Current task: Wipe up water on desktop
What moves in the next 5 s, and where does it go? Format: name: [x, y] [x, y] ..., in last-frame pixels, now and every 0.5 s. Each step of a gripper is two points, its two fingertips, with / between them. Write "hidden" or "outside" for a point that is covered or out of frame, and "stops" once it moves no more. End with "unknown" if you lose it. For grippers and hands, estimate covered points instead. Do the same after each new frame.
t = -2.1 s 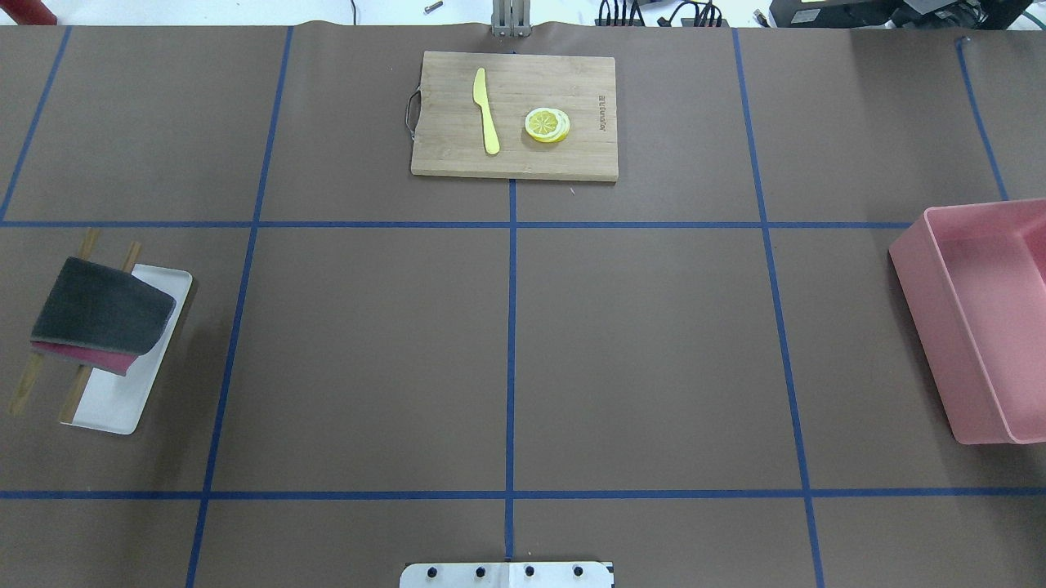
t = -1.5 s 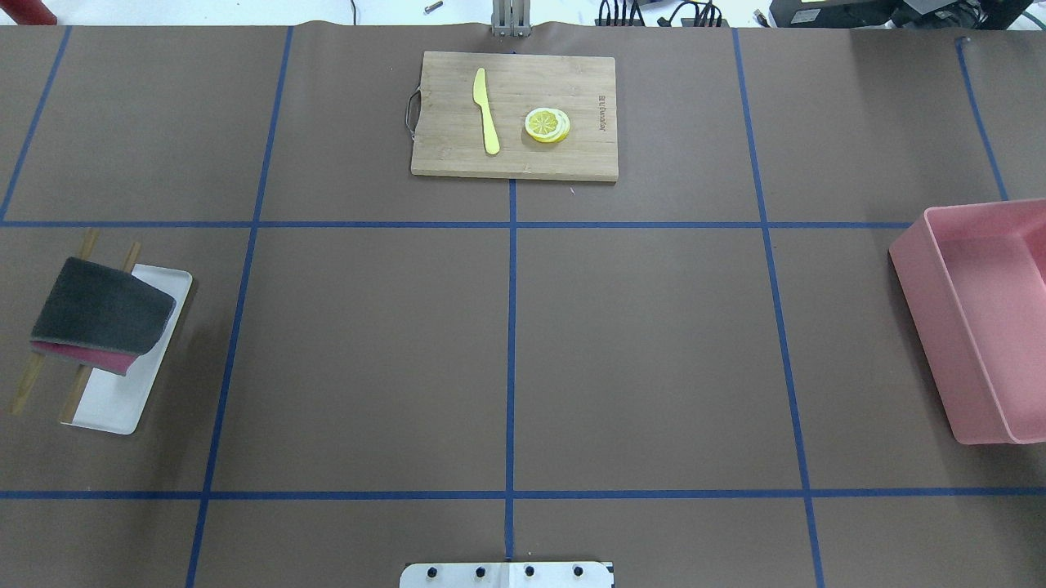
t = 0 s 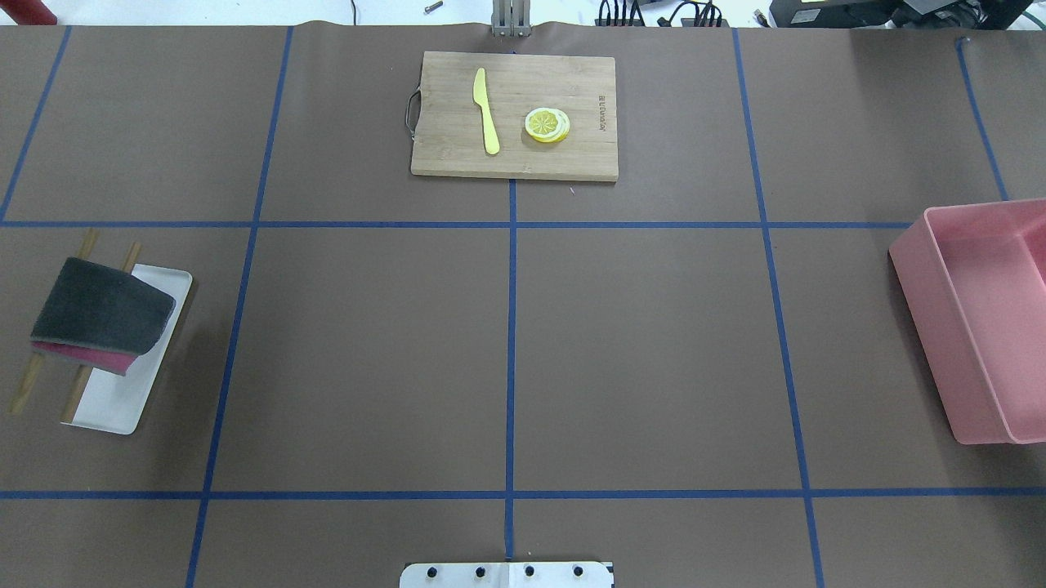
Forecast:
gray and pink cloth: [100, 315] [100, 315] [100, 315] [99, 315] [99, 315] [98, 315] [98, 314] [100, 313] [100, 309] [97, 298] [98, 277]
robot's left gripper: outside outside outside outside/[47, 260] [49, 269]/[87, 277] [68, 274]/[81, 277] [67, 272]/[80, 275] [64, 270]/[81, 274] [71, 270]/[72, 271] [69, 262]/[71, 262] [73, 239]/[75, 239]

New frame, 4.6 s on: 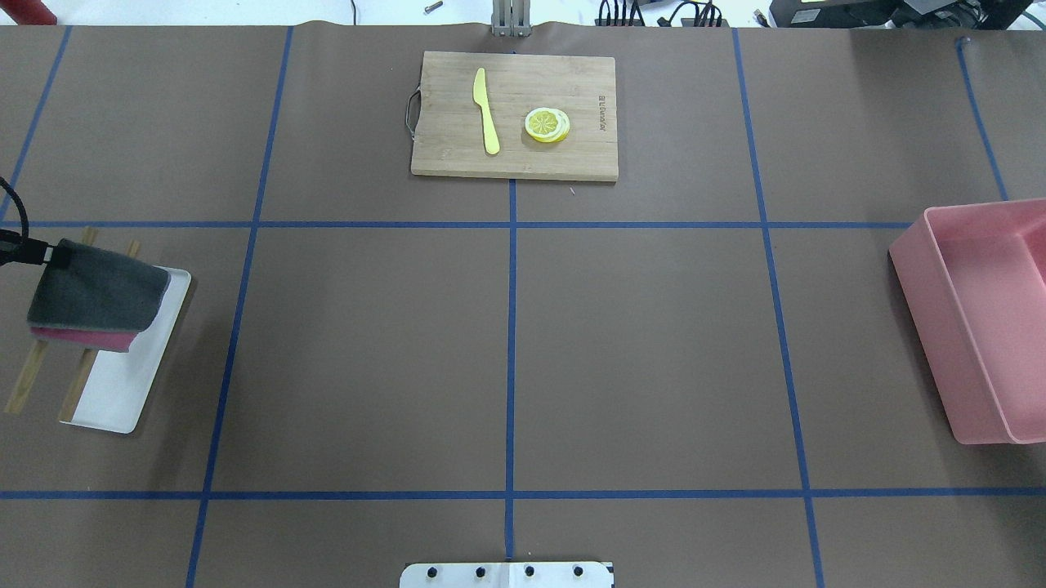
gray and pink cloth: [96, 294] [106, 268] [158, 218] [295, 203] [418, 202] [479, 190] [521, 178] [535, 192] [548, 205] [559, 214] [563, 210]
robot's left gripper: [68, 257]/[70, 257] [78, 234]/[79, 234] [133, 183]/[135, 183] [262, 158]/[263, 157] [398, 164]/[399, 162] [455, 142]/[456, 139] [501, 131]/[502, 129] [534, 162]/[536, 160] [537, 173]/[538, 170] [532, 179]/[534, 177] [477, 205]/[500, 174]
robot's right gripper: outside outside outside [1008, 204]/outside [832, 194]/[875, 146] [676, 224]/[720, 168] [580, 256]/[624, 200] [565, 255]/[601, 210] [571, 248]/[597, 215] [587, 231]/[588, 229] [596, 217]/[597, 215]

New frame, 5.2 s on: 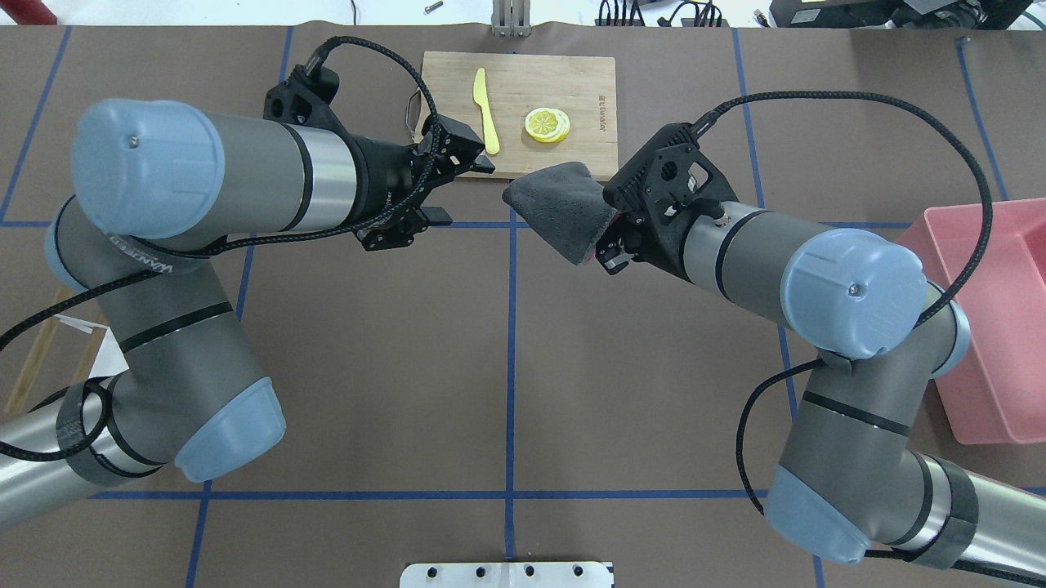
gray and pink cloth: [564, 209] [609, 164] [650, 163] [680, 189] hidden hidden hidden hidden hidden hidden [624, 347]
robot's left gripper: [447, 213]/[485, 167] [329, 214]/[388, 185] [148, 182]/[216, 185] outside outside outside stops
robot's right gripper: [603, 204]/[605, 202] [646, 166]/[648, 165] [687, 174]/[690, 173] [723, 203]/[726, 202] [746, 242]/[748, 242] [772, 310]/[774, 309] [796, 350]/[798, 349] [733, 352]/[735, 351] [629, 341]/[631, 341] [559, 347]/[560, 346] [677, 366]/[679, 365]

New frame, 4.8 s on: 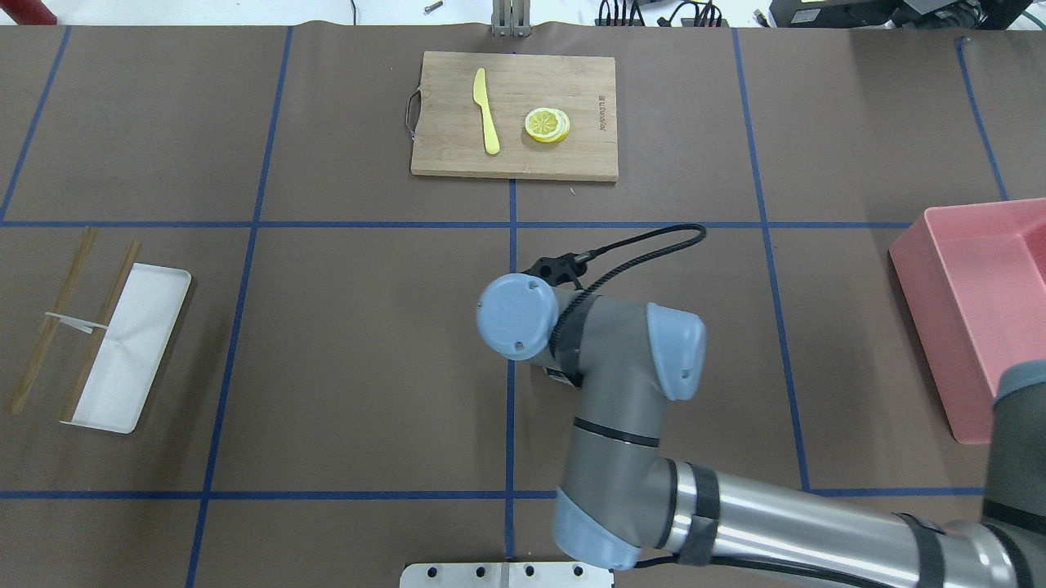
gray and pink cloth: [561, 348] [688, 347] hidden hidden hidden hidden [722, 299] [858, 190] [991, 230] hidden hidden
robot's right gripper: [605, 360]/[607, 359] [739, 352]/[741, 351] [808, 377]/[810, 375] [704, 378]/[706, 377] [546, 360]/[548, 359] [639, 383]/[641, 383] [760, 318]/[762, 317] [919, 214]/[921, 213] outside outside outside

